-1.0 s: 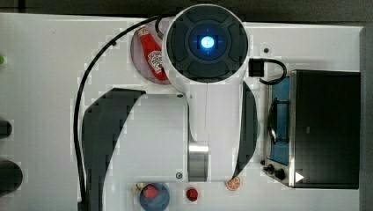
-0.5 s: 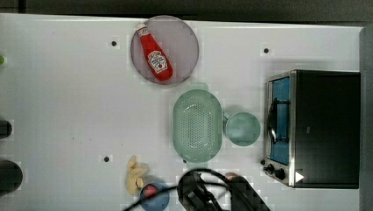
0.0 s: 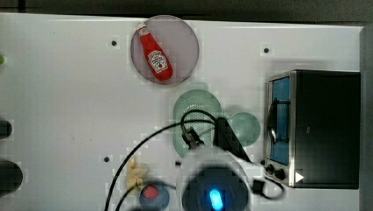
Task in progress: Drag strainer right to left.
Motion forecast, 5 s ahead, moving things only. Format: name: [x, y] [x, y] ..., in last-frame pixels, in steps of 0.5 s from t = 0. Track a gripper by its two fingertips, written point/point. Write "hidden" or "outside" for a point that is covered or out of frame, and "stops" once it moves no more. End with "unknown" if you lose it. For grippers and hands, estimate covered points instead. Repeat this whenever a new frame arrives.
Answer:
green oval strainer: [198, 125] [198, 125] [198, 125] [196, 125] [190, 124] [179, 122] [161, 121] [143, 123] [126, 119] [103, 117] [90, 117]
gripper: [212, 174]/[194, 141] [198, 161]/[191, 135] [189, 134]/[185, 110] [183, 140]/[182, 117] [174, 139]/[172, 116] [165, 138]/[165, 115] [143, 133]/[142, 110] [129, 137]/[128, 113] [108, 130]/[109, 106] [96, 127]/[98, 104] [77, 127]/[79, 103]

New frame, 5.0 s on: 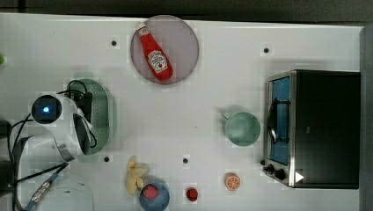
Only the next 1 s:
green oval strainer: [89, 117] [84, 119] [82, 121]
gripper: [76, 127]/[78, 104] [70, 132]/[72, 109] [73, 141]/[70, 117]

